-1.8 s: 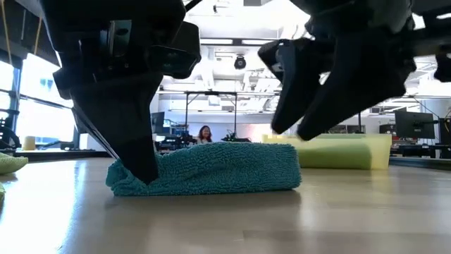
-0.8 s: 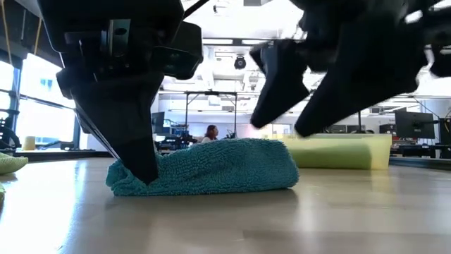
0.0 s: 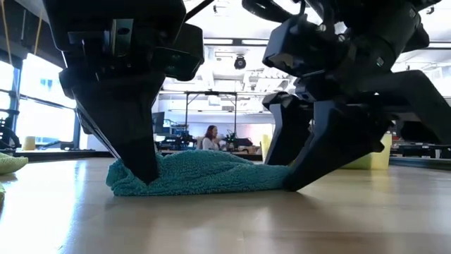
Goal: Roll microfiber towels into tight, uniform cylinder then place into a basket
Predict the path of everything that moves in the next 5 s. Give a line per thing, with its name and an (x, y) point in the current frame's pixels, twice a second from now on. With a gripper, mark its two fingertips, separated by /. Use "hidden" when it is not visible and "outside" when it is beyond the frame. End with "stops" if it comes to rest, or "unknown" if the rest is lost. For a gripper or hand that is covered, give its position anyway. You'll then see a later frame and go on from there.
teal microfiber towel: (197, 174) (187, 161) (187, 159) (187, 158) (193, 169) (196, 175) (203, 172) (202, 172) (199, 172) (199, 167) (194, 164)
robot's left gripper: (152, 189)/(152, 189) (121, 137)/(119, 132) (148, 113)/(124, 112) (156, 66)/(109, 67) (167, 159)/(139, 178) (154, 182)/(143, 191) (128, 175)/(128, 175) (125, 172)/(125, 171) (137, 178)/(137, 177) (137, 182)/(137, 181) (125, 190)/(126, 190)
robot's right gripper: (292, 199)/(271, 186) (289, 199)/(287, 198) (291, 201)/(291, 201) (290, 202)/(290, 202) (289, 201)/(288, 201) (291, 202)/(290, 202) (334, 202)/(334, 202) (335, 170)/(335, 170) (298, 180)/(298, 180) (306, 173)/(300, 179) (295, 122)/(277, 115)

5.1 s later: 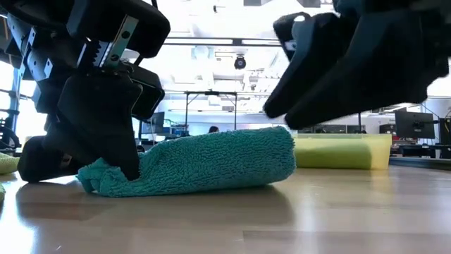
teal microfiber towel: (192, 163) (182, 158) (171, 153) (161, 148) (140, 166) (130, 172) (125, 177) (120, 177) (118, 171) (116, 164) (116, 163)
robot's left gripper: (125, 191)/(126, 190) (125, 192)/(125, 191) (129, 185)/(131, 181) (114, 121)/(114, 105) (85, 166)/(87, 155) (67, 188)/(69, 181) (64, 189)/(66, 183) (56, 193)/(60, 179) outside outside (55, 76)/(36, 55)
robot's right gripper: (284, 123)/(267, 114) (277, 155)/(253, 138) (288, 185)/(272, 174) (300, 217)/(299, 217) (308, 117)/(284, 118) (262, 151)/(243, 142) (252, 196)/(237, 180) (250, 219)/(240, 204) (252, 219)/(251, 218) (251, 219)/(250, 218) (234, 209)/(234, 208)

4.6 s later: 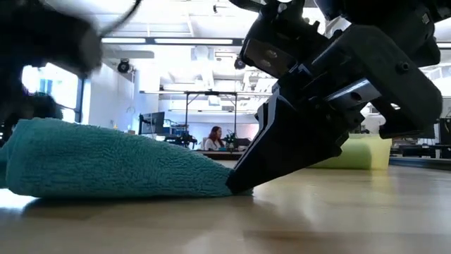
teal microfiber towel: (116, 162) (117, 163) (117, 164) (117, 164) (116, 163) (115, 161) (114, 162) (113, 169) (107, 171) (106, 167) (111, 162)
robot's left gripper: outside (62, 75)/(38, 49) (112, 104)/(75, 104) (93, 142)/(57, 154) (93, 176)/(69, 190) (67, 187)/(66, 186) (76, 179)/(76, 178) (61, 201)/(61, 200) (60, 200)/(62, 190) (1, 179)/outside (52, 54)/(28, 33)
robot's right gripper: (248, 218)/(248, 217) (230, 206)/(230, 206) (223, 205)/(224, 205) (221, 202)/(221, 203) (212, 194)/(213, 195) (209, 144)/(207, 145) (214, 107)/(200, 101) (219, 159)/(207, 146) (213, 197)/(207, 186) (220, 206)/(220, 206) (220, 203)/(220, 203)

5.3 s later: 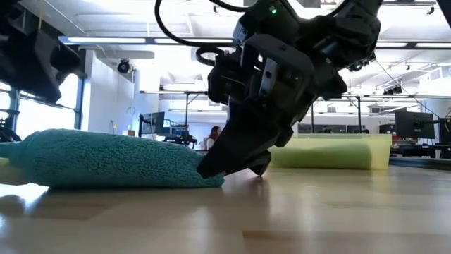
teal microfiber towel: (113, 161) (128, 162) (126, 165) (123, 169) (118, 165) (116, 165) (113, 167) (114, 167) (129, 160) (135, 160) (141, 163)
robot's left gripper: (60, 98)/(15, 80) (101, 141)/(68, 154) (121, 106)/(86, 122) (85, 170)/(58, 182) (76, 185)/(75, 185) (77, 198)/(77, 197) (91, 196)/(91, 195) (91, 183)/(93, 178) (91, 146)/(86, 139) (116, 80)/(94, 71) (115, 149)/(91, 160)
robot's right gripper: (216, 197)/(216, 197) (213, 195)/(213, 195) (213, 195)/(214, 195) (214, 195)/(214, 196) (221, 146)/(215, 150) (200, 121)/(190, 114) (199, 163)/(188, 149) (203, 184)/(201, 181) (218, 193)/(218, 193) (230, 194)/(230, 194) (230, 195)/(230, 195)

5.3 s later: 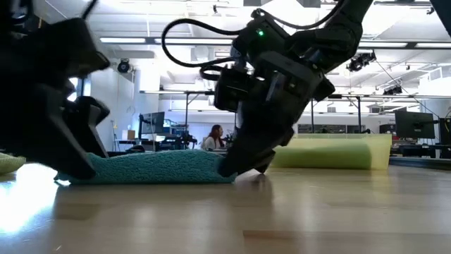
teal microfiber towel: (147, 168) (151, 165) (154, 166) (155, 169) (161, 163) (167, 159) (172, 158) (173, 159) (176, 162) stops
robot's left gripper: (110, 177)/(94, 182) (110, 190)/(106, 185) (123, 188)/(123, 183) (129, 185)/(129, 180) (121, 156)/(118, 151) (108, 106)/(98, 103) (130, 116)/(107, 115) (142, 121)/(125, 133) (150, 152)/(134, 168) (135, 189)/(132, 190) (139, 191)/(139, 191)
robot's right gripper: (233, 183)/(232, 186) (234, 123)/(224, 120) (229, 133)/(216, 123) (222, 179)/(214, 168) (232, 189)/(232, 189) (240, 186)/(240, 186) (241, 184)/(241, 184) (241, 184)/(241, 184) (242, 184)/(242, 184) (243, 158)/(241, 165) (242, 101)/(234, 98)

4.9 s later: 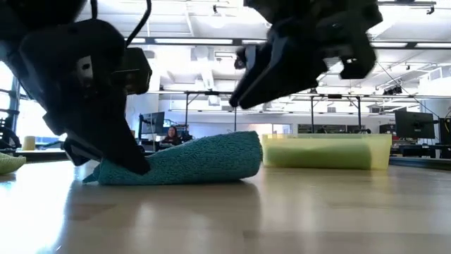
teal microfiber towel: (179, 162) (180, 165) (179, 165) (178, 164) (174, 165) (169, 166) (166, 163) (167, 165) stops
robot's left gripper: (137, 192)/(137, 191) (142, 190)/(143, 189) (146, 181)/(147, 180) (143, 179)/(145, 175) (140, 181)/(141, 178) (127, 172)/(127, 166) (136, 73)/(120, 61) (145, 147)/(132, 153) (129, 187)/(123, 185) (131, 186)/(128, 182) (133, 185)/(131, 180)
robot's right gripper: (243, 107)/(235, 106) (246, 156)/(231, 146) (257, 175)/(245, 162) (284, 180)/(276, 174) (236, 173)/(226, 158) (239, 203)/(237, 200) (236, 203)/(236, 203) (238, 199)/(238, 200) (246, 148)/(236, 155) (195, 111)/(190, 108) (182, 158)/(179, 152)

